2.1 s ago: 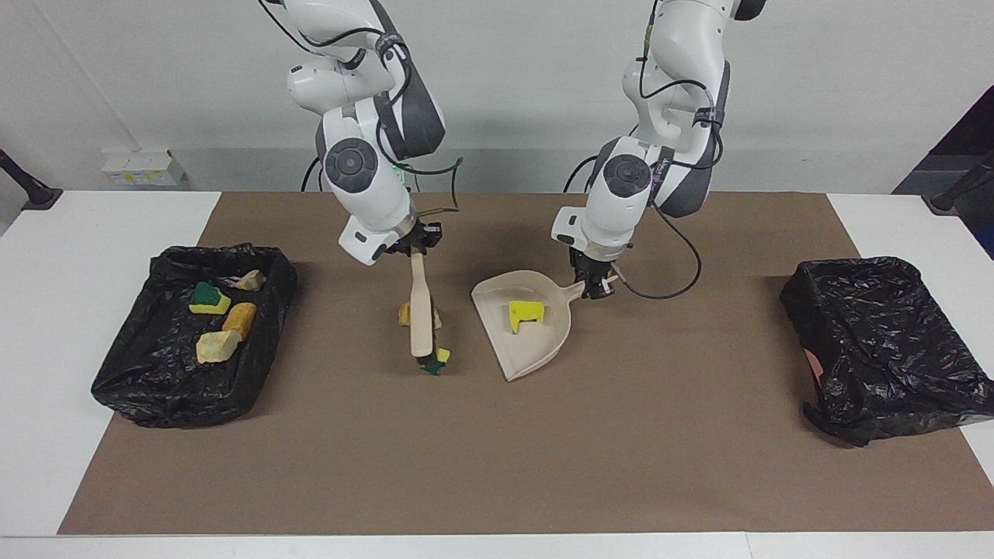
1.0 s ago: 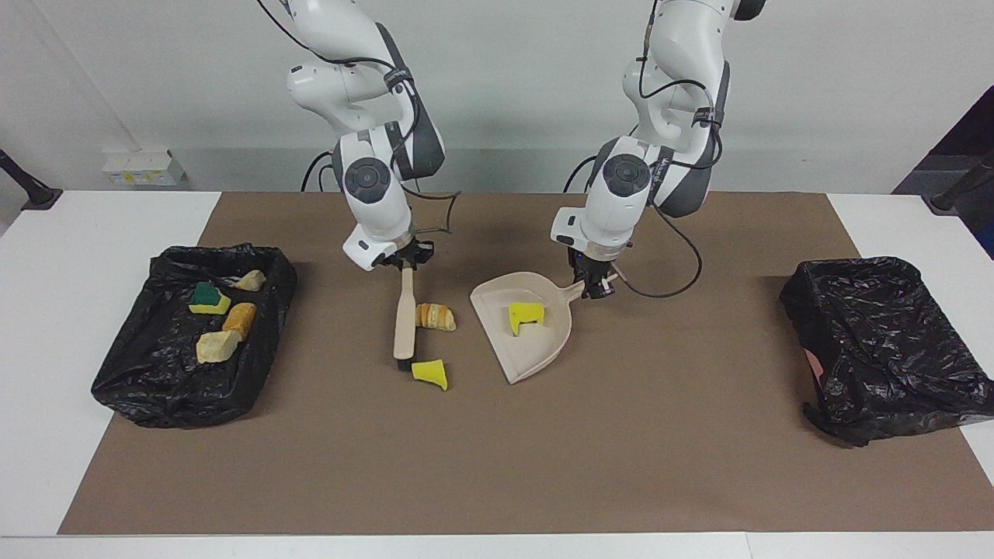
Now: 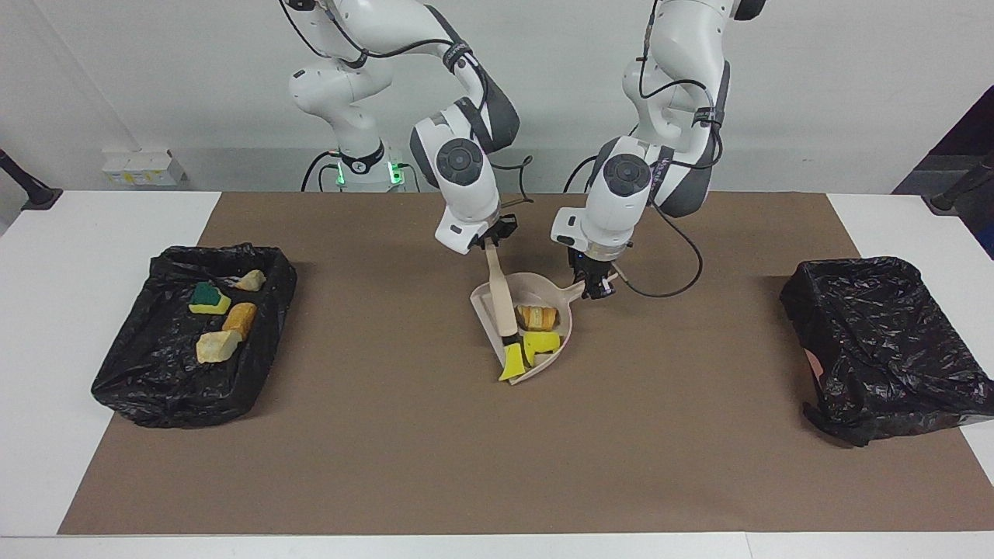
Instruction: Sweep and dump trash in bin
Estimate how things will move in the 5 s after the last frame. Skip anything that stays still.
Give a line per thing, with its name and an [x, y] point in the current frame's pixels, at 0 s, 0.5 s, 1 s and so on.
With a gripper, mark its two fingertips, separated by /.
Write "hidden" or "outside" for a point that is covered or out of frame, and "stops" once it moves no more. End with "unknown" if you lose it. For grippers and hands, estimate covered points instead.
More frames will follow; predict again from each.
beige hand brush: [502, 297] [482, 308] [462, 318] [443, 329] [473, 323] [493, 291] [480, 268] [486, 259] [522, 253] [542, 250] [547, 248]
beige dustpan: [525, 321] [525, 322] [526, 324] [527, 325] [528, 327] [528, 328] [544, 334] [602, 331] [702, 323] [813, 311] [902, 297]
striped croissant piece: [537, 317] [537, 318] [537, 319] [537, 320] [539, 323] [540, 323] [556, 326] [609, 320] [699, 312] [802, 298] [891, 284]
yellow and green sponge wedge: [513, 363] [508, 362] [504, 361] [500, 360] [512, 363] [518, 343] [530, 344] [585, 342] [684, 340] [794, 329] [882, 314]
notched yellow sponge piece: [540, 345] [542, 346] [543, 347] [544, 348] [546, 350] [551, 345] [571, 349] [631, 342] [730, 331] [841, 315] [933, 300]
robot's left gripper: [578, 286]/[585, 297] [578, 286]/[585, 297] [577, 286]/[585, 297] [577, 286]/[585, 297] [576, 287]/[585, 297] [576, 287]/[585, 297] [582, 287]/[592, 297] [634, 274]/[647, 282] [716, 259]/[732, 265] [811, 244]/[828, 247] [907, 223]/[926, 227]
robot's right gripper: [483, 245]/[494, 243] [453, 231]/[465, 227] [435, 243]/[446, 239] [422, 280]/[434, 277] [445, 277]/[455, 274] [459, 245]/[470, 240] [443, 214]/[453, 209] [471, 207]/[482, 207] [510, 203]/[521, 203] [537, 209]/[547, 208] [527, 207]/[550, 206]

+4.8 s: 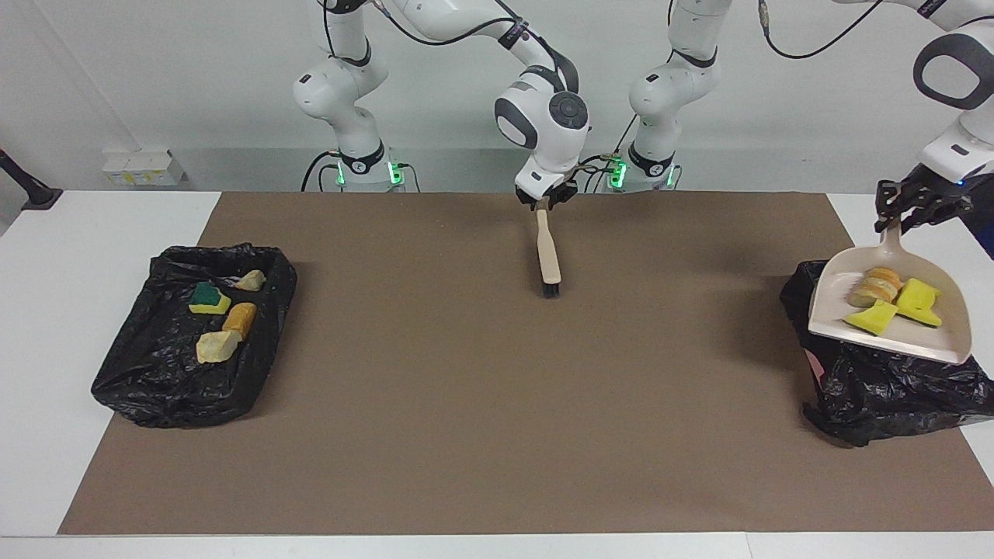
beige dustpan: [892, 300] [921, 293] [931, 289] [946, 293] [963, 305] [965, 306] [927, 301] [854, 312] [761, 331] [617, 363] [576, 380]
striped croissant piece: [874, 286] [918, 281] [900, 283] [868, 291] [873, 298] [876, 301] hidden hidden [876, 301] stops
yellow and green sponge wedge: [871, 318] [898, 307] [874, 305] [873, 315] [873, 320] [871, 323] hidden hidden [871, 323] stops
notched yellow sponge piece: [918, 301] [959, 298] [946, 301] [943, 308] [932, 332] [922, 347] hidden hidden [929, 348] stops
robot's left gripper: [877, 230]/[894, 233] [948, 224]/[969, 229] [987, 224]/outside outside outside outside outside [901, 228]/[924, 234] [750, 253]/[770, 256] [598, 292]/[615, 292] [547, 327]/[562, 328]
robot's right gripper: [534, 207]/[547, 207] [517, 207]/[554, 206] [473, 238]/[514, 233] [383, 262]/[429, 250] [292, 256]/[345, 244] [223, 225]/[279, 219] [222, 215]/[278, 211] stops

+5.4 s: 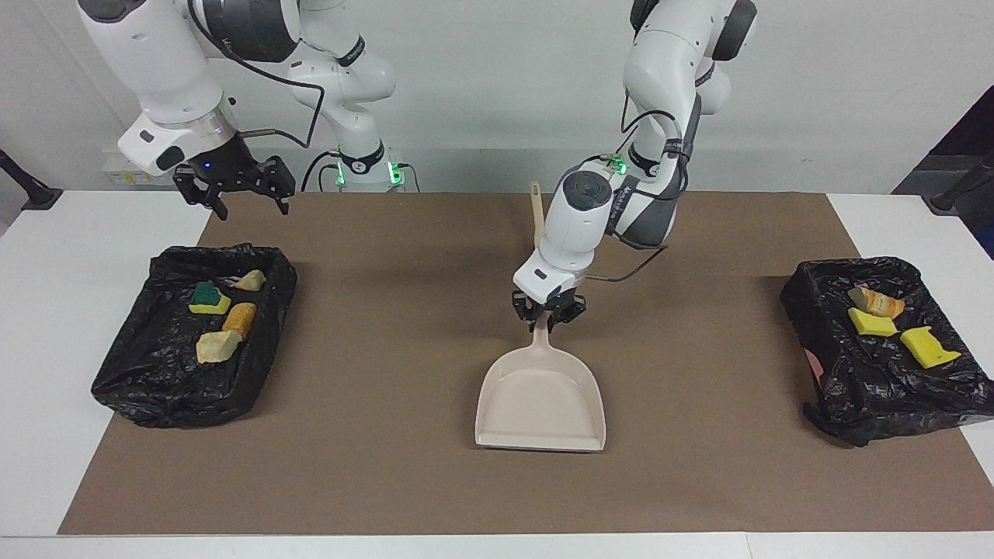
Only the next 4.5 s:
robot's left gripper: [532, 329]/[547, 330] [527, 332]/[556, 333] [594, 324]/[639, 319] [687, 274]/[736, 271] [749, 237]/[801, 236] [778, 189]/[833, 187] [770, 183]/[823, 181] [765, 180]/[818, 179] [761, 173]/[814, 172] [761, 171]/[813, 170]

